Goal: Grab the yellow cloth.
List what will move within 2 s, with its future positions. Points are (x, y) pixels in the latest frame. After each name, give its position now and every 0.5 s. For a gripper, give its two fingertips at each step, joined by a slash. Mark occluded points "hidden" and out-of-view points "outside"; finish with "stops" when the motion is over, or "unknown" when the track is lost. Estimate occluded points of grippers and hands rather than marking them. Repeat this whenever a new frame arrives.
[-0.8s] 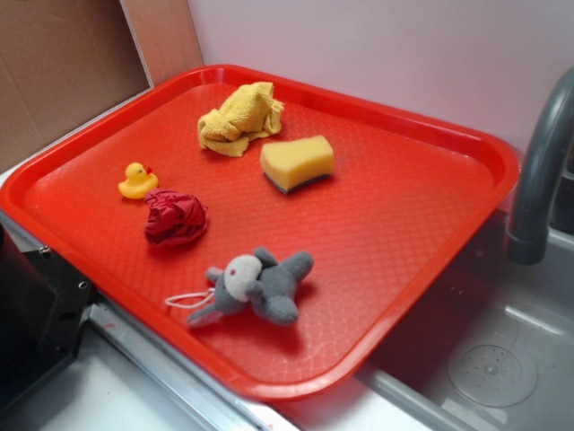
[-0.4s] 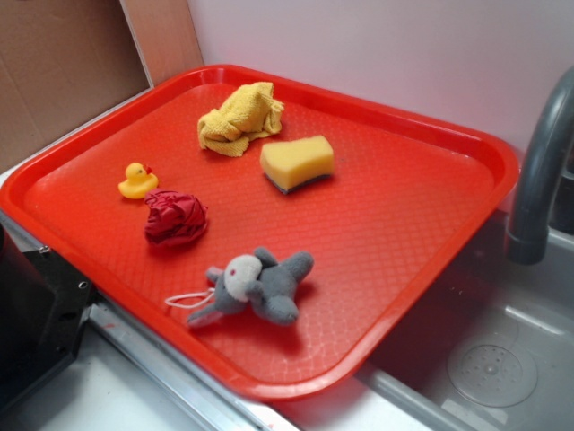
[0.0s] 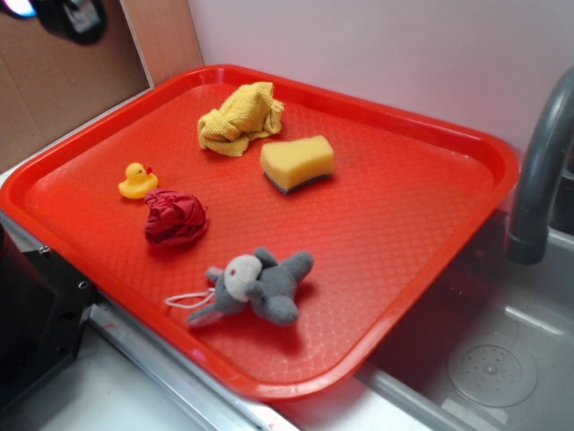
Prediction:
yellow cloth: (240, 119) (240, 119) (240, 119) (245, 118) (254, 116)
robot's right gripper: (36, 16)/(90, 33) (122, 64)/(168, 77) (173, 100)/(219, 114) (209, 127)/(250, 145) (241, 130)/(266, 143)

